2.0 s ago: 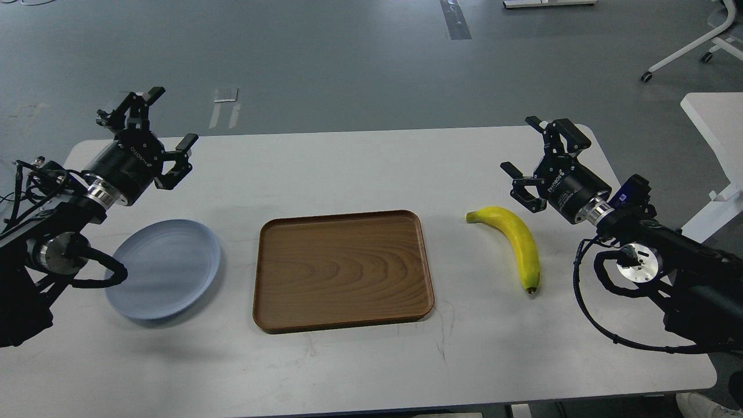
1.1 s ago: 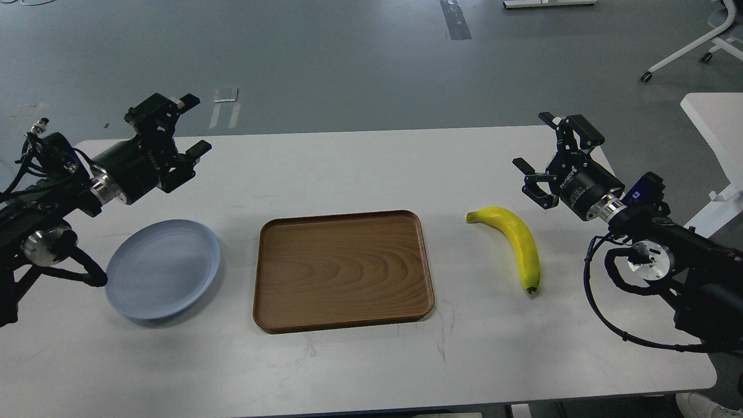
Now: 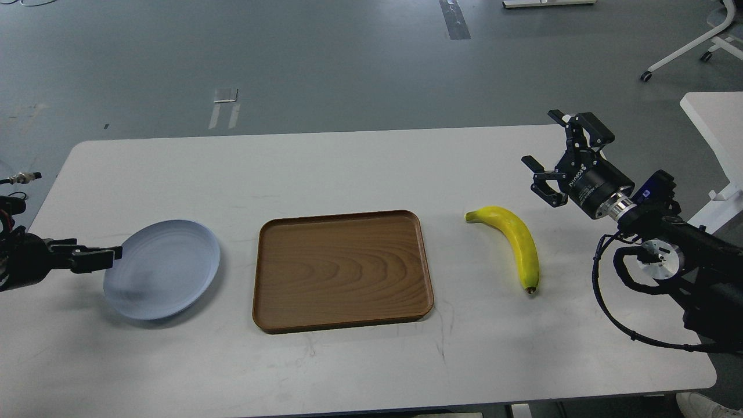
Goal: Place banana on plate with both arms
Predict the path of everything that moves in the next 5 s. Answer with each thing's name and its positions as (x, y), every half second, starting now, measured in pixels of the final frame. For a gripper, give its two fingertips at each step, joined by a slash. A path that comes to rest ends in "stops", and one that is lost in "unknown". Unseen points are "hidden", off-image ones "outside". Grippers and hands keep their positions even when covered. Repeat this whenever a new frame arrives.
light blue plate: (164, 269) (164, 269) (164, 269) (158, 274) (211, 255) (264, 235) (328, 237) (362, 253) (361, 257) (359, 260) (359, 262)
robot's left gripper: (122, 251)/(80, 245) (127, 264)/(89, 263) (126, 269)/(101, 268) (117, 269)/(117, 269) (129, 251)/(129, 251) (202, 191)/(202, 191) (313, 203)/(313, 203) (333, 218)/(333, 218) (333, 230)/(321, 225) (337, 201)/(304, 196) (251, 93)/(253, 135)
robot's right gripper: (555, 111)/(528, 153) (555, 112)/(528, 154) (555, 112)/(528, 154) (557, 111)/(530, 153) (561, 109)/(534, 152) (570, 105)/(542, 148) (590, 99)/(560, 142) (597, 98)/(567, 141) stops

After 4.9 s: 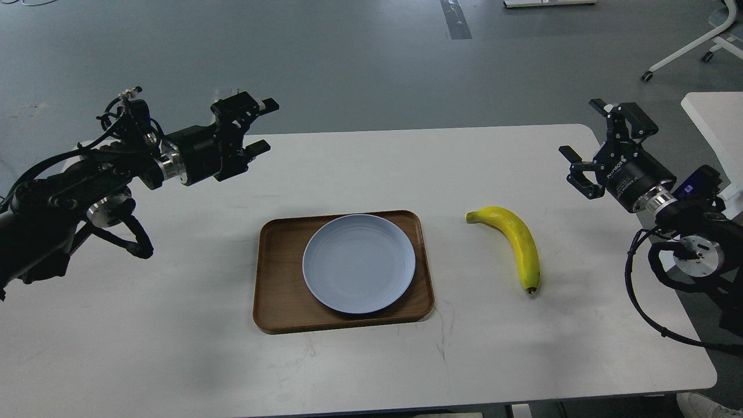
yellow banana: (515, 239) (515, 239) (515, 239) (515, 239) (514, 239) (513, 239) (490, 231) (440, 206) (387, 225) (365, 238) (360, 236)
robot's left gripper: (278, 103)/(271, 141) (168, 125)/(185, 167) (163, 121)/(183, 163) (165, 120)/(185, 162) (165, 118)/(185, 160) stops
robot's right gripper: (597, 100)/(566, 143) (595, 110)/(573, 154) (531, 135)/(553, 155) (510, 230)/(544, 225) (504, 242)/(537, 238) (504, 248)/(522, 245) (513, 243)/(513, 243) (467, 193)/(467, 193) (393, 231)/(393, 231) (370, 245)/(370, 245) (362, 244)/(382, 234)

